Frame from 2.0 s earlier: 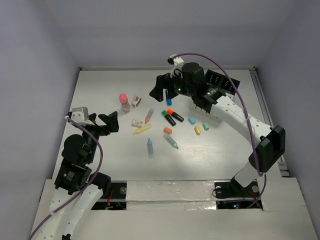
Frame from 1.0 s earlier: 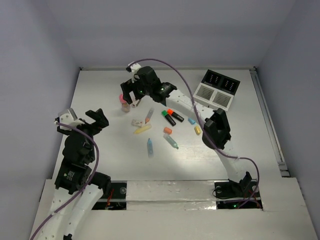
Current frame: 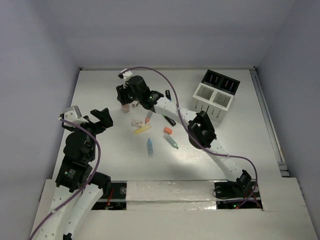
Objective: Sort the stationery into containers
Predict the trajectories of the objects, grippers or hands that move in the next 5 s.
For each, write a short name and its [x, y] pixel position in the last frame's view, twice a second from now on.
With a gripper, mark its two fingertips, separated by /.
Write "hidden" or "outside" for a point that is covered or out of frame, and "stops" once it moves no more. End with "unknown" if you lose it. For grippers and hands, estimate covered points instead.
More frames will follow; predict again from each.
pink-capped glue bottle: [125, 103] [125, 103] [125, 102] [134, 94] [199, 49] [216, 64] [216, 72] [214, 78] [214, 80] stops
robot's left gripper: [87, 115]/[107, 108] [88, 115]/[107, 108] [88, 115]/[108, 108] [89, 114]/[109, 108] [97, 113]/[116, 109] [99, 113]/[118, 109] [101, 113]/[120, 109] stops
robot's right gripper: [117, 99]/[123, 95] [116, 99]/[123, 94] [117, 100]/[123, 96] [122, 93]/[129, 89] [200, 40]/[209, 40] [218, 55]/[227, 55] [215, 63]/[224, 63] [211, 70]/[219, 71] [206, 70]/[220, 70] [172, 81]/[180, 80] [166, 92]/[176, 90]

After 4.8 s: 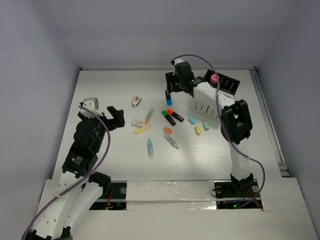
black highlighter with blue cap: [169, 97] [169, 97] [169, 97] [166, 89] [184, 82] [216, 77] [233, 74] hidden hidden hidden hidden
robot's left gripper: [103, 113]/[122, 110] [103, 112]/[122, 110] [104, 112]/[123, 110] [104, 112]/[123, 110] [106, 112]/[125, 111] [107, 112]/[126, 112] [108, 112]/[127, 112] [109, 112]/[128, 112] stops
robot's right gripper: [167, 89]/[176, 87] [163, 95]/[173, 93] [166, 94]/[170, 93] [163, 91]/[166, 90] [192, 45]/[197, 45] [238, 65]/[243, 67] [233, 68]/[238, 70] [232, 71]/[237, 73] [231, 63]/[243, 67] [175, 85]/[180, 82] [174, 112]/[181, 107]

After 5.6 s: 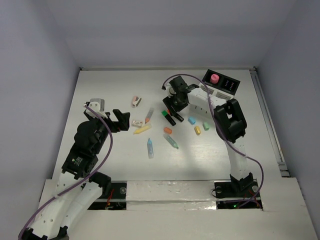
black highlighter with orange cap: [175, 115] [177, 113] [183, 83] [237, 69] [232, 77] [228, 85] hidden [226, 89] stops
black highlighter with green cap: [169, 118] [169, 118] [169, 118] [169, 118] [169, 118] [169, 118] [169, 118] [169, 118] [169, 114] [170, 108] [224, 75]
robot's right gripper: [171, 115]/[178, 110] [172, 111]/[174, 109] [175, 80]/[178, 79] [238, 59]/[243, 60] [236, 63]/[240, 64] [229, 72]/[238, 74] [218, 65]/[231, 67] [168, 108]/[177, 104] [161, 119]/[170, 114] [166, 110]/[169, 108] [226, 58]/[231, 59]

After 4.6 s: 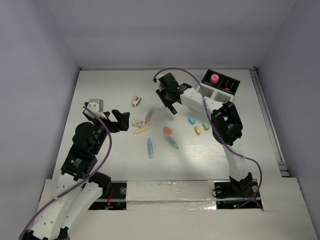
black highlighter with green cap: [170, 107] [239, 67] [235, 73] hidden hidden [229, 89] stops
pink and white mini stapler: [137, 101] [137, 101] [137, 101] [137, 101] [137, 101] [137, 101] [137, 101] [137, 101] [137, 101] [168, 91] [211, 86]
robot's left gripper: [110, 112]/[129, 112] [110, 112]/[129, 112] [111, 112]/[130, 112] [112, 112]/[131, 112] [114, 112]/[132, 113] [123, 109]/[139, 108] [128, 102]/[143, 101] [130, 101]/[141, 101] [135, 100]/[139, 101] [175, 85]/[179, 87] [208, 87]/[213, 89]
robot's right gripper: [166, 102]/[170, 100] [240, 57]/[245, 59] [235, 67]/[240, 68] [230, 73]/[235, 74] [223, 67]/[239, 70] [190, 85]/[200, 84] [189, 112]/[195, 111] [181, 121]/[187, 118] [181, 120]/[189, 116] [201, 109]/[216, 107] [215, 108]/[231, 109]

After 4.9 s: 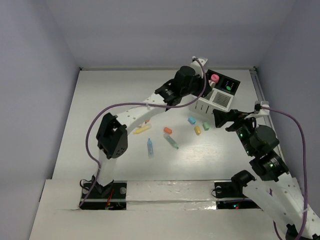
robot's left gripper: [206, 86]/[211, 88] [205, 89]/[209, 91] [204, 88]/[209, 90] [199, 81]/[216, 87] [147, 51]/[170, 53] [115, 100]/[137, 102] [95, 108]/[116, 105] [96, 109]/[117, 106] [97, 108]/[118, 106] [101, 108]/[121, 106] [105, 108]/[126, 107]
robot's right gripper: [214, 108]/[230, 109] [217, 110]/[233, 111] [215, 111]/[231, 111] [212, 111]/[228, 112] [191, 119]/[202, 116] [155, 127]/[163, 122] [137, 121]/[145, 114] [134, 129]/[141, 121] [134, 121]/[136, 117] [175, 78]/[180, 76] [202, 87]/[207, 87]

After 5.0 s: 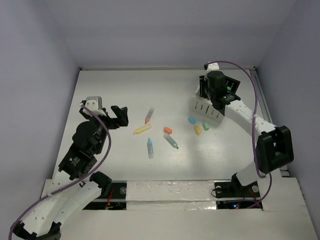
grey marker with orange tip: [149, 116] [149, 116] [149, 116] [149, 116] [149, 116] hidden [159, 104] hidden hidden hidden [158, 101]
robot's left gripper: [106, 108]/[126, 107] [107, 108]/[128, 107] [108, 108]/[129, 107] [112, 108]/[132, 108] [112, 108]/[132, 109] stops
robot's right gripper: [202, 88]/[207, 87] [199, 91]/[214, 89] [173, 105]/[188, 99] [163, 127]/[173, 121] [147, 120]/[159, 115] [149, 118]/[157, 115] [167, 108]/[174, 105] [154, 112]/[167, 109] [149, 106]/[163, 104] [152, 99]/[164, 97] [157, 99]/[161, 98]

